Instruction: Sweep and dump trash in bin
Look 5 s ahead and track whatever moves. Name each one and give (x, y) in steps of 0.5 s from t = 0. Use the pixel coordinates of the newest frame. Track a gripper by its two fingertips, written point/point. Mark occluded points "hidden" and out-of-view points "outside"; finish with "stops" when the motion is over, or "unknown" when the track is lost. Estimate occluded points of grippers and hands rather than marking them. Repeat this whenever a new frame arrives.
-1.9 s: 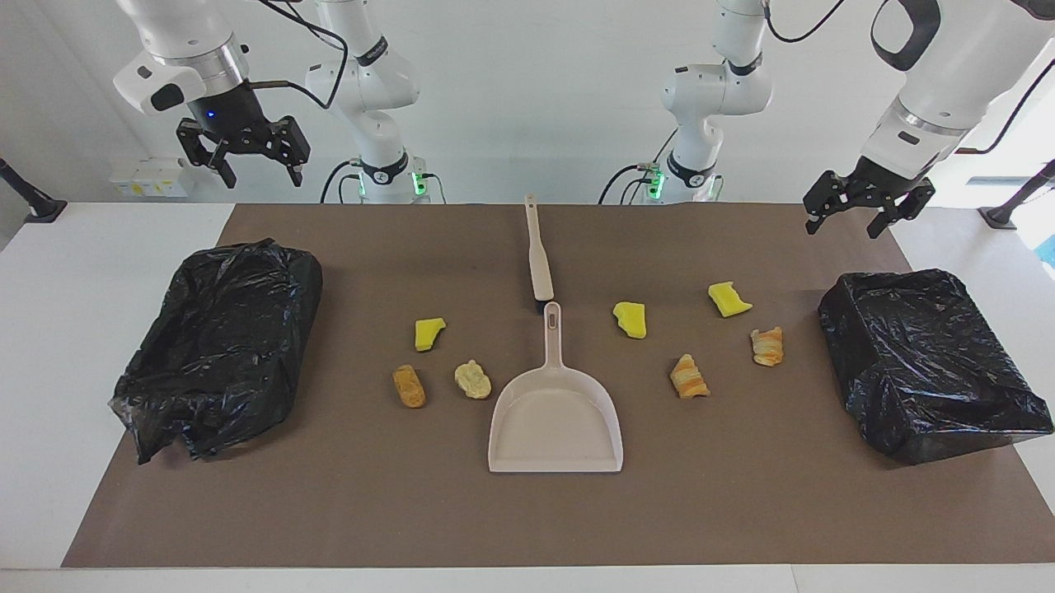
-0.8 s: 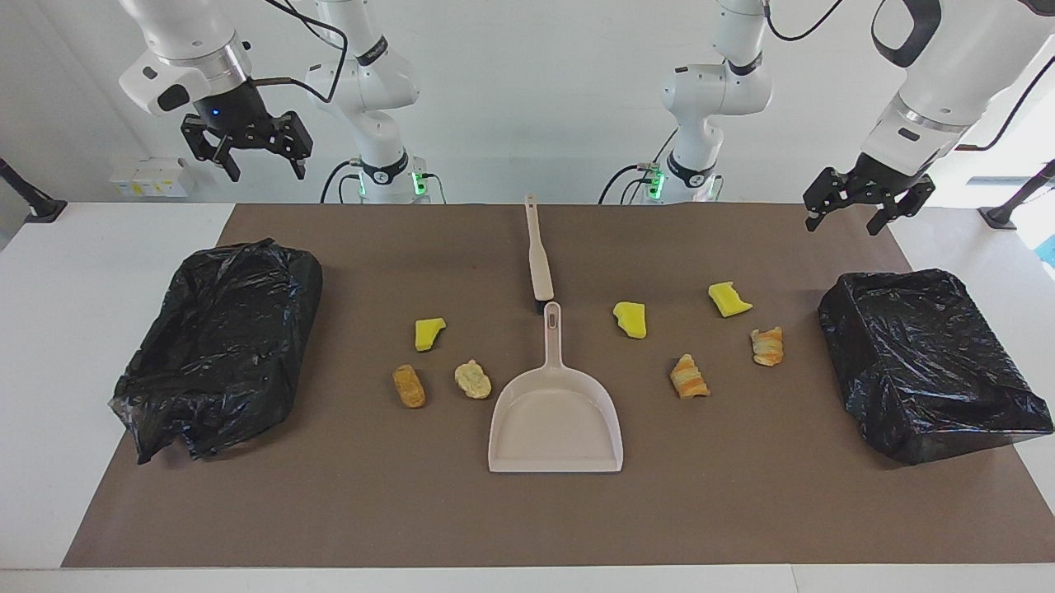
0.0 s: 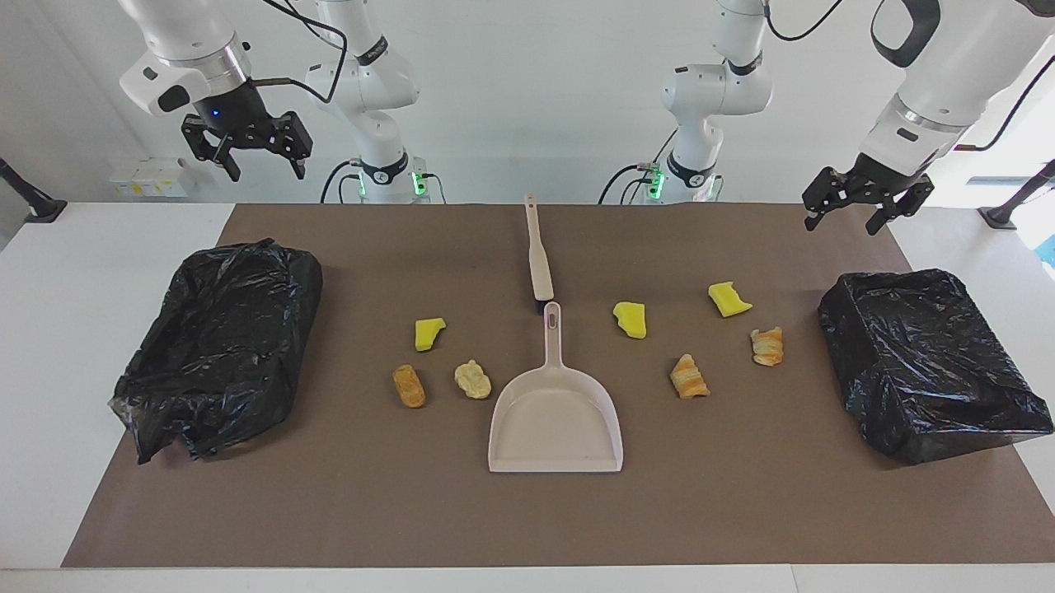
robot's left gripper: (812, 227)/(869, 229) (805, 231)/(861, 234) (788, 247)/(845, 252) (777, 254)/(832, 260) (711, 255)/(760, 266) (644, 246)/(690, 256) (576, 229)/(617, 238) (543, 226)/(582, 235) (516, 228)/(554, 237) (515, 228)/(545, 234) (525, 231)/(540, 233)
robot's right gripper: (239, 177)/(299, 175) (239, 177)/(299, 175) (239, 176)/(299, 174) (242, 178)/(301, 176) (276, 211)/(336, 209) (386, 304)/(438, 302) (459, 319)/(508, 327) (510, 341)/(558, 348) (528, 339)/(575, 339) (521, 327)/(563, 324) (533, 326)/(549, 325)

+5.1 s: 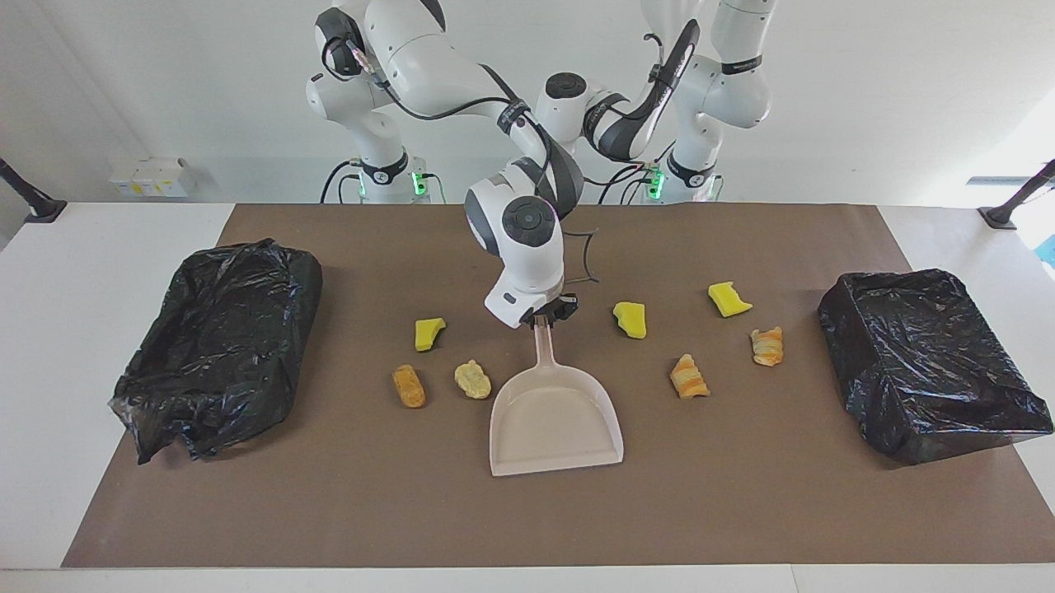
beige dustpan: (554, 412) (565, 412) (559, 399) (532, 373) (530, 359) (541, 354) stops
beige hand brush: hidden hidden (598, 259) (678, 282) (760, 306) (797, 321) (747, 328) (684, 332) (617, 318) (564, 295) (618, 288)
yellow sponge piece: (630, 318) (630, 318) (630, 318) (630, 318) (630, 318) (630, 318) (630, 318) (630, 318) (614, 311) (610, 330) (610, 331)
striped croissant piece: (689, 377) (689, 377) (689, 377) (689, 377) (689, 377) (689, 377) (678, 381) (645, 391) (612, 388) (578, 376) (575, 376)
golden bread chunk: (767, 346) (767, 346) (767, 346) (767, 346) (767, 346) (762, 348) (726, 353) (660, 355) (613, 356) (593, 345) (597, 344)
robot's left gripper: (527, 231)/(539, 233) (541, 228)/(552, 229) (582, 213)/(593, 212) (653, 237)/(665, 235) (745, 275)/(757, 272) (781, 288)/(793, 285) (723, 295)/(735, 293) (670, 299)/(682, 299) (613, 287)/(625, 289) (561, 259)/(573, 262) (604, 251)/(617, 251)
robot's right gripper: (533, 326)/(549, 325) (530, 330)/(545, 325) (463, 340)/(476, 328) (423, 348)/(430, 333) (437, 346)/(441, 331) (451, 352)/(453, 337) (454, 350)/(456, 336) stops

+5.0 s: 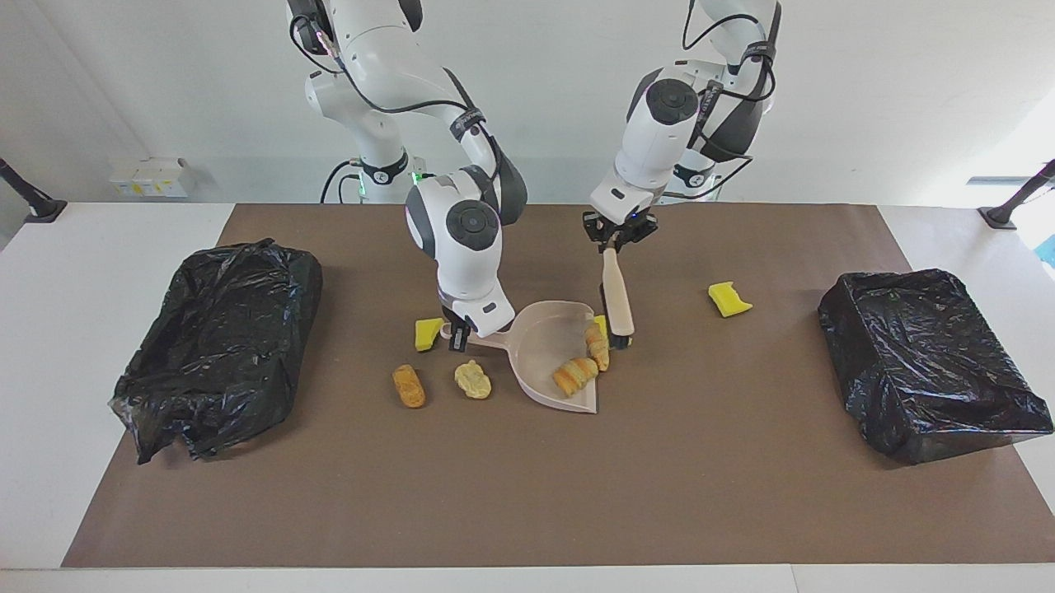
beige dustpan: (549, 352) (549, 352) (548, 352) (547, 352) (547, 352) (547, 352) (546, 353) (541, 355) (520, 356) (445, 339) (326, 309)
beige hand brush: (615, 288) (697, 280) (731, 257) (722, 269) (674, 291) (612, 302) (592, 301) (619, 305) (641, 305) (631, 293) (594, 268)
yellow sponge piece: (610, 331) (610, 331) (610, 331) (610, 331) (600, 328) (567, 327) (537, 332) (535, 335) (515, 334) (444, 313) (330, 285)
yellow sponge piece: (729, 298) (729, 298) (729, 298) (719, 305) (666, 326) (596, 338) (562, 340) (563, 343) (546, 345) (475, 329) (358, 300)
striped croissant piece: (575, 376) (575, 376) (574, 376) (574, 376) (574, 376) (567, 379) (556, 383) (551, 386) (526, 388) (445, 373) (322, 345)
golden bread chunk: (597, 344) (597, 344) (595, 344) (595, 344) (591, 346) (566, 353) (533, 360) (529, 363) (505, 362) (426, 342) (305, 313)
robot's left gripper: (600, 251)/(613, 252) (668, 249)/(679, 243) (707, 229)/(716, 222) (692, 243)/(701, 237) (656, 263)/(666, 260) (586, 274)/(598, 273) (577, 271)/(588, 271) (609, 274)/(620, 272) (620, 275)/(632, 273) (618, 263)/(629, 261) (568, 233)/(579, 231)
robot's right gripper: (459, 346)/(462, 332) (458, 346)/(461, 332) (456, 347)/(459, 333) (456, 347)/(459, 333) (456, 347)/(459, 333) (456, 347)/(459, 333) (456, 347)/(459, 333) (454, 348)/(456, 334) (430, 345)/(435, 331) (354, 316)/(362, 301) (201, 274)/(213, 260)

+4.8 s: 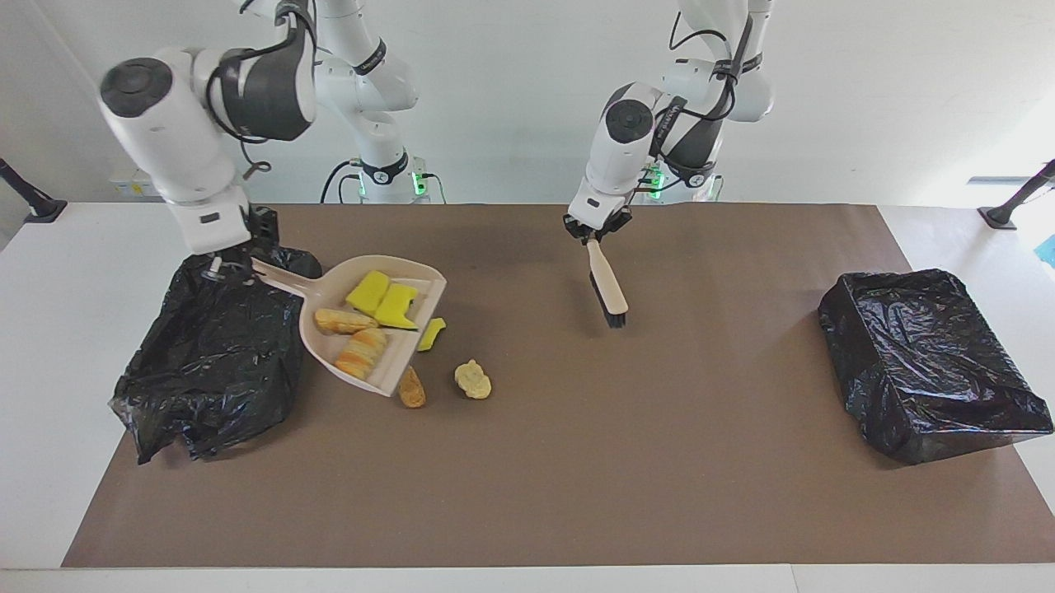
beige dustpan: (366, 316) (249, 296) (192, 292) (179, 289) (173, 300) (159, 302) (137, 296) (149, 297) (156, 298) (172, 302) (290, 328)
beige hand brush: (603, 275) (576, 253) stops
yellow sponge piece: (368, 292) (257, 273) (197, 269) (188, 267) (198, 279) (198, 283) (187, 281) (224, 292) (265, 302) hidden (269, 300)
yellow sponge piece: (396, 306) (285, 287) (230, 284) (223, 282) (240, 303) (245, 313) (242, 314) (241, 315) (241, 315) hidden (241, 315)
striped croissant piece: (361, 352) (245, 330) (195, 323) (200, 325) (206, 340) (231, 360) (246, 367) stops
golden bread chunk: (345, 320) (227, 301) (177, 300) (180, 302) (193, 314) (230, 332) (249, 339) stops
robot's left gripper: (583, 243)/(594, 241) (557, 225)/(568, 224) (561, 225)/(571, 224) (566, 235)/(604, 229) (649, 261)/(691, 257) (735, 265)/(782, 266) (776, 251)/(828, 250) (785, 253)/(838, 253) (795, 249)/(849, 248) (793, 228)/(849, 228) (794, 227)/(850, 228)
robot's right gripper: (256, 285)/(268, 270) (139, 262)/(153, 248) (70, 258)/(82, 244) (51, 259)/(60, 243) (43, 261)/(55, 246) (40, 261)/(51, 245) outside/(9, 220) (37, 233)/(50, 217) (39, 225)/(54, 210) (43, 206)/(65, 195) (240, 237)/(261, 231)

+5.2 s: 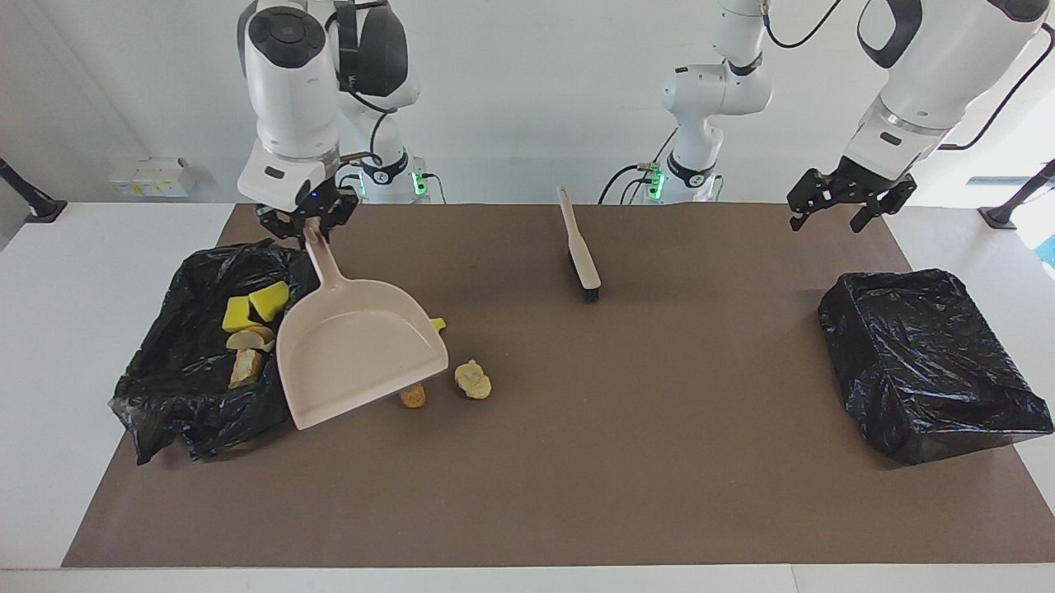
beige dustpan: (353, 341) (471, 395) (559, 420) (587, 421) (593, 418) stops
robot's left gripper: (798, 227)/(854, 227) (799, 225)/(856, 228) (802, 228)/(860, 231) (802, 228)/(860, 232) (801, 229)/(859, 232) (791, 243)/(848, 247) (747, 308)/(803, 315) (681, 351)/(733, 357) (605, 350)/(654, 357) (562, 341)/(608, 343) (566, 350)/(593, 349)
robot's right gripper: (300, 244)/(320, 240) (460, 290)/(478, 288) (540, 325)/(557, 324) (566, 328)/(582, 327) (570, 332)/(591, 330) (557, 312)/(604, 308) (551, 241)/(595, 234) (551, 224)/(588, 215) (545, 212)/(581, 204) (558, 209)/(569, 207) (553, 213)/(563, 210)

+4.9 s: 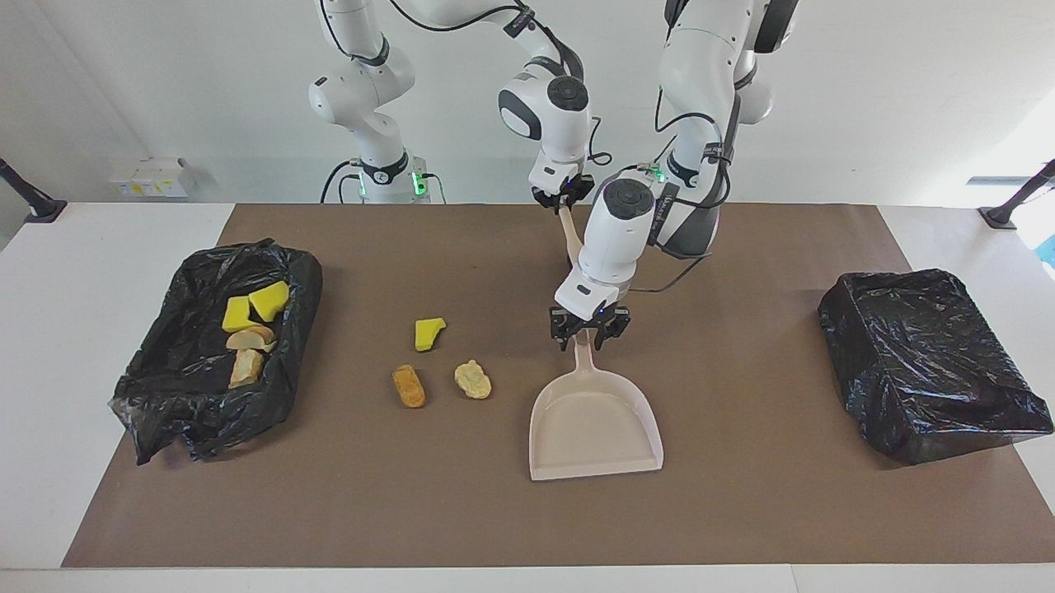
beige dustpan: (593, 418) (613, 430) (671, 442) (661, 425) (632, 376) (589, 352) (556, 339) (545, 336) (541, 335) (538, 327) (531, 316)
beige hand brush: (577, 252) (520, 252) (433, 296) (394, 347) (404, 353) (431, 345) (480, 330) (519, 313) (486, 292) (446, 293) (455, 290)
yellow sponge piece: (429, 333) (429, 333) (429, 333) (429, 333) (429, 333) (439, 328) (453, 323) (458, 321) (458, 321) (458, 321) (483, 317)
orange-brown nugget: (409, 385) (409, 385) (409, 385) (410, 385) (427, 376) (452, 367) (507, 355) (552, 344) (560, 341) (556, 334) (549, 322)
pale yellow food piece: (473, 379) (473, 379) (473, 379) (473, 379) (473, 379) (484, 380) (511, 381) (546, 377) (579, 404) stops
robot's left gripper: (562, 348)/(597, 347) (592, 360)/(607, 359) (678, 366)/(695, 368) (698, 358)/(713, 367) (699, 336)/(707, 349) (640, 314)/(646, 328) (619, 310)/(623, 323) (606, 311)/(610, 324) (605, 313)/(608, 326) (606, 312)/(609, 325) (591, 294)/(593, 306)
robot's right gripper: (557, 212)/(568, 210) (508, 197)/(520, 196) (426, 236)/(439, 236) (369, 303)/(382, 302) (388, 302)/(400, 301) (428, 290)/(440, 288) (456, 283)/(468, 281) (514, 263)/(525, 259) (462, 234)/(474, 231) (407, 243)/(419, 241) (438, 238)/(449, 236)

